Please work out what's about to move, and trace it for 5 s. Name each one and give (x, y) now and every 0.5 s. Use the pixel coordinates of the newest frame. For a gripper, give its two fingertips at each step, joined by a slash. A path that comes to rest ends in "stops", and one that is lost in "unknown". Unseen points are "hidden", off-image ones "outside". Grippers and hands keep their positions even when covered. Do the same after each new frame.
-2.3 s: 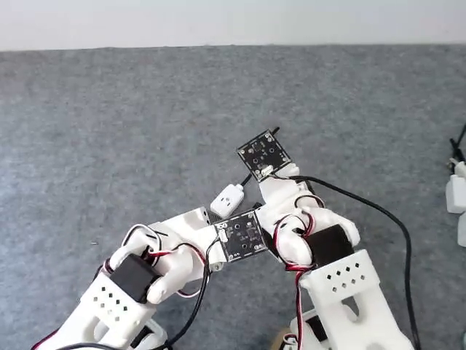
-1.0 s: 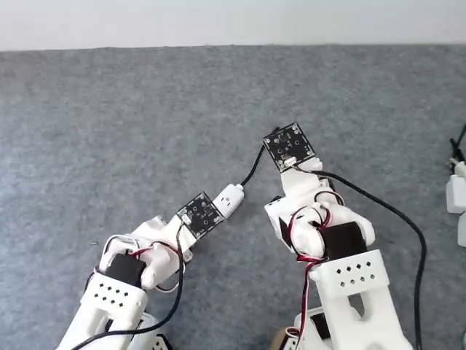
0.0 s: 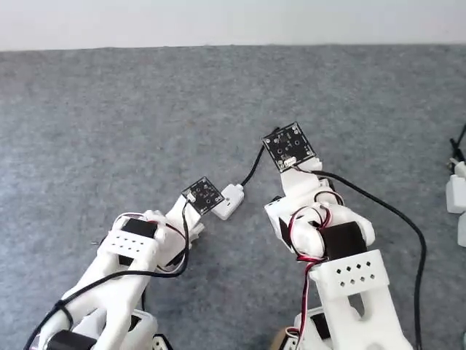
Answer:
white plug with black cord: (173, 246) (173, 246) (173, 246) (173, 246) (173, 246) (173, 246) (170, 244) (183, 231) (193, 222) hidden hidden
left gripper: (179, 241)/(195, 250) (178, 241)/(189, 250) (178, 244)/(186, 250) (175, 246)/(184, 253) (173, 252)/(183, 259) (174, 251)/(181, 257) (171, 240)/(177, 244) (183, 226)/(188, 231) (201, 219)/(204, 224) (219, 223)/(222, 227) (230, 225)/(232, 229)
right gripper: (277, 196)/(315, 179) (277, 199)/(315, 181) (277, 199)/(315, 181) (277, 199)/(315, 181) (277, 201)/(315, 182) (277, 202)/(315, 183) (277, 202)/(315, 183) (267, 205)/(307, 183) (259, 206)/(301, 182) (258, 202)/(301, 180) (253, 199)/(298, 179)

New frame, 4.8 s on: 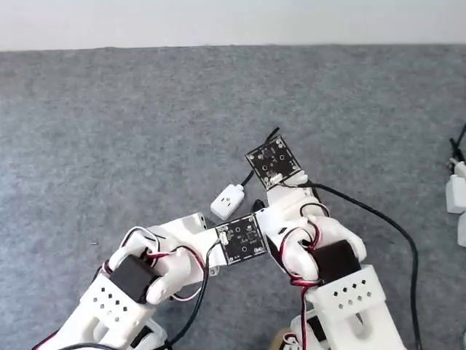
left gripper: (231, 225)/(233, 229) (228, 225)/(231, 229) (228, 224)/(230, 228) (229, 222)/(232, 227) (229, 221)/(231, 225) (230, 221)/(232, 225) (235, 228)/(238, 233) (229, 230)/(232, 234) (220, 230)/(222, 234) stops
right gripper: (258, 199)/(301, 179) (248, 199)/(295, 178) (247, 198)/(293, 177) (246, 196)/(293, 174) (245, 195)/(294, 174) (245, 196)/(295, 174) (249, 202)/(296, 180) (256, 205)/(300, 183) (263, 206)/(304, 185) (260, 202)/(306, 182) (256, 200)/(304, 178)

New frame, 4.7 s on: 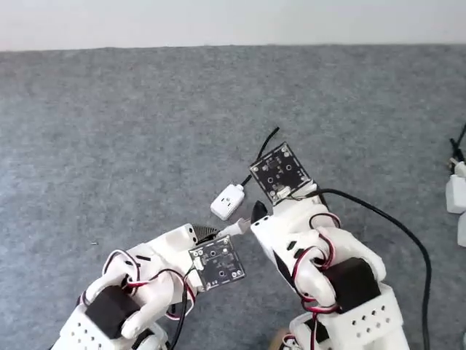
white plug with black cord: (230, 231) (230, 230) (227, 229) (226, 227) (225, 227) (225, 227) (225, 227) (216, 216) (217, 211) (233, 232) (234, 233)
left gripper: (219, 230)/(221, 235) (219, 230)/(221, 234) (218, 228)/(221, 232) (218, 227)/(220, 231) (217, 227)/(220, 231) (217, 227)/(219, 231) (217, 227)/(219, 232) (208, 217)/(211, 221) (210, 214)/(212, 218) (228, 231)/(230, 235) (229, 233)/(232, 236)
right gripper: (258, 201)/(307, 179) (255, 199)/(301, 177) (251, 203)/(293, 180) (249, 205)/(289, 182) (248, 206)/(287, 183) (249, 207)/(287, 183) (253, 206)/(292, 184) (260, 202)/(300, 183) (265, 200)/(305, 182) (253, 198)/(295, 178) (253, 200)/(294, 179)

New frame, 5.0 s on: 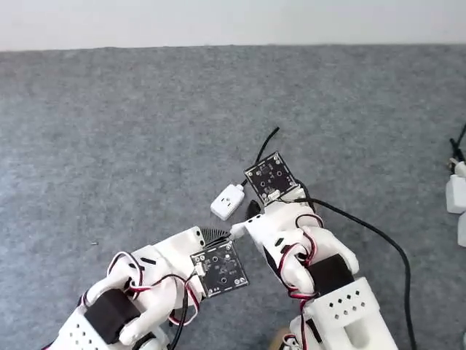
white plug with black cord: (234, 233) (233, 234) (228, 230) (212, 211) (215, 205) (216, 207) (217, 207) (218, 204) (219, 201) (217, 199) (215, 196)
left gripper: (229, 233)/(232, 236) (228, 233)/(230, 237) (224, 229)/(226, 233) (207, 210)/(210, 214) (214, 200)/(217, 205) (216, 202)/(219, 207) (217, 203)/(220, 207) (217, 201)/(220, 205) (216, 199)/(219, 204) (212, 198)/(215, 202) (208, 196)/(211, 201)
right gripper: (253, 200)/(294, 179) (251, 201)/(290, 180) (256, 203)/(295, 183) (295, 203)/(336, 192) (301, 204)/(344, 193) (312, 213)/(356, 198) (318, 219)/(363, 202) (317, 221)/(361, 204) (316, 223)/(360, 207) (315, 226)/(359, 210) (313, 230)/(358, 214)

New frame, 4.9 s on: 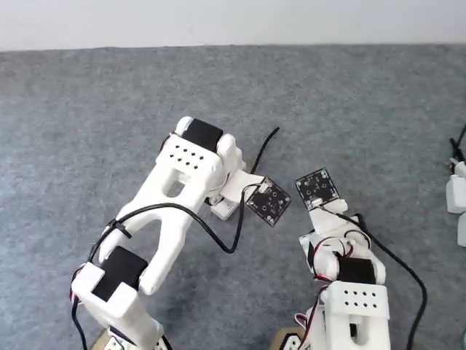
white plug with black cord: (215, 197) (215, 195) (216, 193) (214, 190) (213, 190) (215, 191) (217, 184) (216, 184) (219, 190) stops
left gripper: (208, 197)/(211, 201) (209, 194)/(212, 199) (210, 192)/(212, 197) (208, 189)/(210, 194) (206, 187)/(208, 192) (208, 189)/(210, 194) (210, 182)/(212, 187) (204, 179)/(204, 184) (207, 184)/(207, 189) stops

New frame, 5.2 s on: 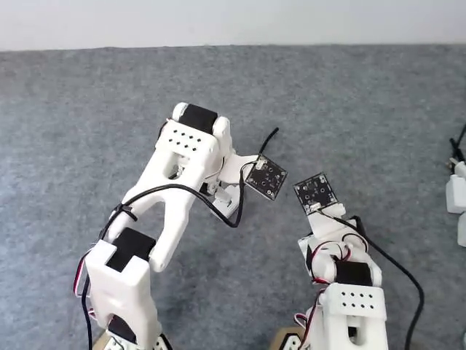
left gripper: (206, 186)/(206, 191) (200, 187)/(200, 192) (206, 189)/(206, 194) (205, 187)/(205, 192) (204, 186)/(204, 191) (204, 187)/(204, 192) (207, 191)/(207, 196) (210, 194)/(210, 199) (213, 194)/(213, 199) (216, 195)/(216, 200) (218, 196)/(218, 201)

